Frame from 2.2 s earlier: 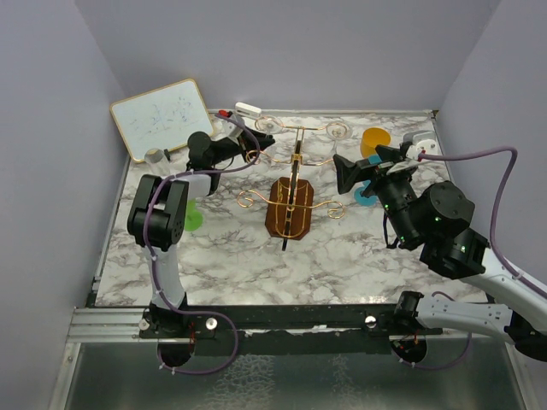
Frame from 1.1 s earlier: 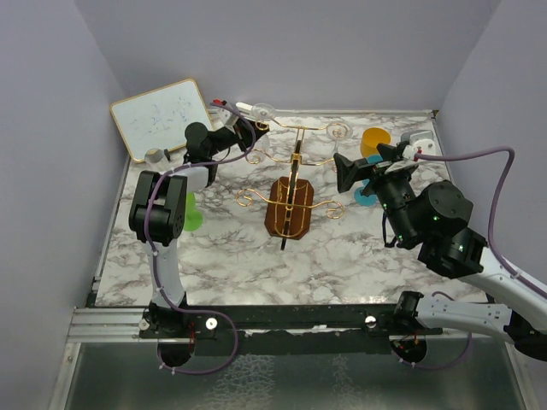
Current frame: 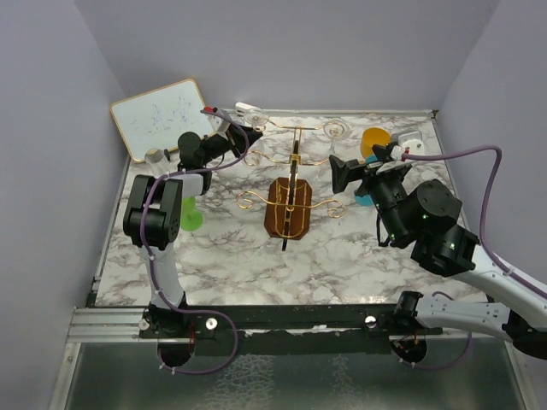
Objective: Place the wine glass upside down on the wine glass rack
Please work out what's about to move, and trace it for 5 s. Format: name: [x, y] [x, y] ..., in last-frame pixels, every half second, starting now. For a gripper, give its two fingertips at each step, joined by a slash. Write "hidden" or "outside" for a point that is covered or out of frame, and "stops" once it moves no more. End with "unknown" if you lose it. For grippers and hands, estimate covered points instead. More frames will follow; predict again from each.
clear champagne flute: [161, 171] [161, 171] [161, 171] [161, 171] [161, 171] [161, 171] hidden [161, 171] [161, 171] [151, 143] [141, 116]
robot's left gripper: [259, 130]/[260, 131] [260, 133]/[261, 135] [265, 137]/[267, 140] [261, 129]/[270, 144] [253, 123]/[267, 145] [243, 125]/[259, 148] [207, 115]/[232, 136] [145, 125]/[158, 128] [139, 143]/[150, 143] [149, 158]/[156, 158] [130, 122]/[131, 122]
robot's right gripper: [332, 154]/[373, 144] [331, 155]/[373, 144] [330, 156]/[371, 145] [330, 155]/[371, 145] [324, 153]/[365, 142] [321, 153]/[361, 141] [299, 149]/[337, 135] [289, 162]/[323, 141] [294, 170]/[327, 149] stops

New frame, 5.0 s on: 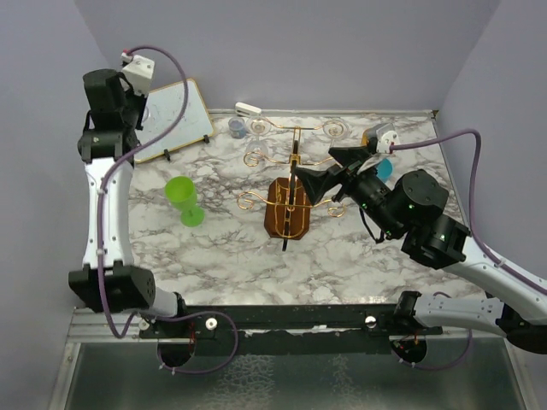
clear champagne flute: [140, 114] [152, 56] [182, 77] [270, 120] [287, 128] [291, 130] stops
robot's left gripper: [129, 105]/[130, 106] [143, 51]/[144, 51] [180, 106]/[182, 106] [260, 155]/[261, 155] [276, 163]/[276, 163] [277, 164]/[278, 164] [281, 166]/[282, 165] stops
robot's right gripper: [295, 167]/[329, 148] [295, 127]/[319, 115] [282, 115]/[290, 106] [284, 109]/[291, 99] [293, 103]/[294, 101] [299, 103]/[299, 102] [303, 105]/[305, 105] [303, 103]/[306, 101] [298, 103]/[302, 100] [298, 103]/[301, 101] [295, 103]/[296, 102]

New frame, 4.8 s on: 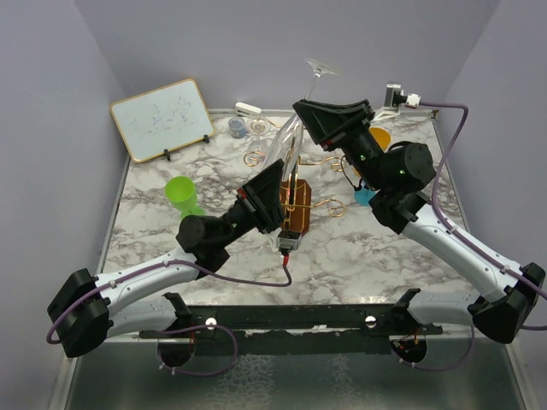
clear champagne flute: [292, 131] [293, 131] [342, 101] [356, 167] [360, 210] [346, 202] [332, 193] [334, 191] [335, 194] [331, 196] [330, 194]
robot's left gripper: [284, 163]/[284, 163] [284, 164]/[287, 162] [281, 159]/[289, 154] [228, 96]/[252, 113] [125, 92]/[174, 110] [148, 144]/[182, 153] [157, 149]/[187, 155] [161, 151]/[189, 157] [161, 155]/[189, 161] [162, 160]/[190, 164] [161, 161]/[189, 166]
robot's right gripper: [295, 104]/[298, 102] [296, 102]/[298, 101] [350, 71]/[354, 70] [404, 140]/[409, 139] [351, 194]/[355, 192] [325, 193]/[329, 190] [323, 177]/[326, 174] [330, 169]/[334, 167] [334, 177]/[337, 175] [327, 184]/[330, 181] [332, 182]/[344, 175]

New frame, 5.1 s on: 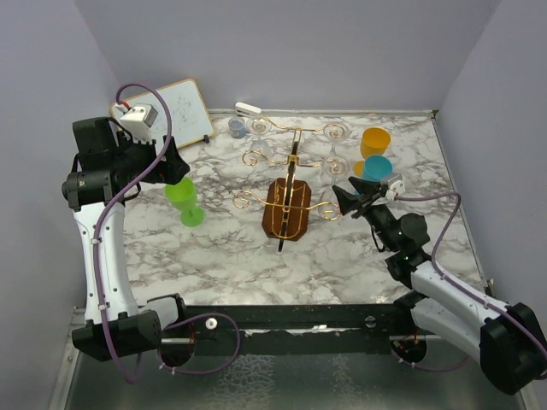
blue wine glass: [373, 178] [373, 178] [373, 178] [373, 178] [387, 170] [422, 137] [437, 88] [365, 52] [301, 62] [290, 84] [273, 100]
robot's left gripper: [161, 162]/[189, 166] [162, 160]/[191, 165] [162, 153]/[191, 158] [163, 151]/[191, 155] [164, 152]/[192, 156] [164, 119]/[192, 126] [237, 93]/[245, 93] [263, 92]/[271, 86] [240, 78]/[252, 62] [253, 80]/[257, 60] [260, 74]/[262, 61]
robot's right gripper: [335, 184]/[350, 177] [355, 179]/[384, 177] [399, 169]/[422, 180] [390, 170]/[406, 178] [394, 175]/[395, 175] [459, 129]/[461, 130] [481, 87]/[483, 88] [422, 30]/[424, 30] [323, 61]/[326, 60] [294, 100]/[296, 100] [280, 111]/[283, 111]

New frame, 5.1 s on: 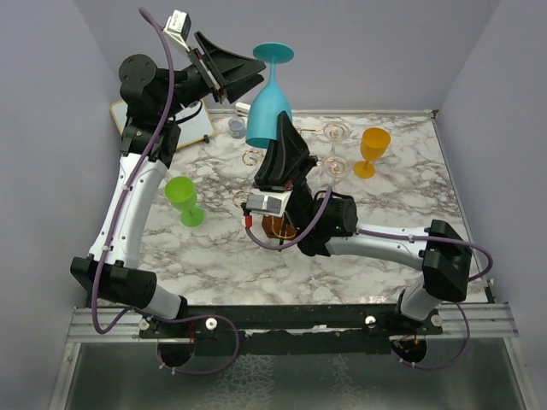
blue wine glass: [270, 102] [265, 107] [265, 109] [247, 97] [228, 84] [196, 150] [214, 172] [234, 187] [241, 188] [250, 184] [251, 179]
robot's left gripper: [262, 75]/[263, 63] [272, 81]/[272, 75] [274, 84]/[274, 82] [260, 64]/[260, 64] [226, 52]/[229, 53] [199, 132]/[202, 134] [223, 159]/[224, 162] [245, 177]/[247, 181] [251, 179]/[252, 182] [258, 174]/[259, 177] [259, 169]/[260, 172]
robot's right gripper: [276, 114]/[279, 114] [270, 119]/[272, 119] [268, 122]/[272, 122] [257, 135]/[293, 124] [272, 159]/[308, 137] [324, 111]/[372, 89] [324, 128]/[367, 113] [325, 133]/[366, 120] [318, 135]/[358, 122] stops

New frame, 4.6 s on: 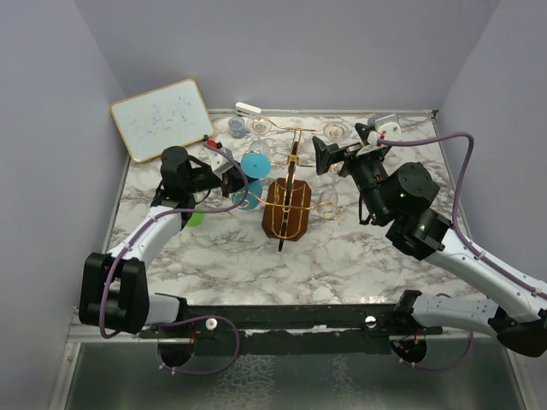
clear wine glass: [260, 143] [263, 140] [268, 137] [268, 135] [268, 134] [268, 133] [264, 136] [261, 138] [260, 139] stops
blue wine glass: [250, 184] [251, 178] [252, 174] [253, 171] [251, 166] [247, 162] [248, 169] [250, 176] stops
robot's left gripper: [258, 173]/[260, 176] [259, 167]/[260, 170] [258, 161]/[260, 163] [259, 157]/[261, 160] [256, 151]/[258, 153] [249, 147]/[251, 149] [250, 155]/[252, 157] [254, 163]/[256, 165] [245, 165]/[257, 178] [231, 162]/[247, 176] [203, 153]/[223, 165]
robot's right gripper: [315, 136]/[355, 123] [313, 137]/[354, 123] [313, 137]/[354, 123] [313, 137]/[354, 123] [313, 138]/[353, 124] [314, 140]/[355, 126] [317, 141]/[358, 127] [317, 143]/[358, 129] [319, 144]/[360, 130] [321, 145]/[361, 131] [320, 149]/[360, 135]

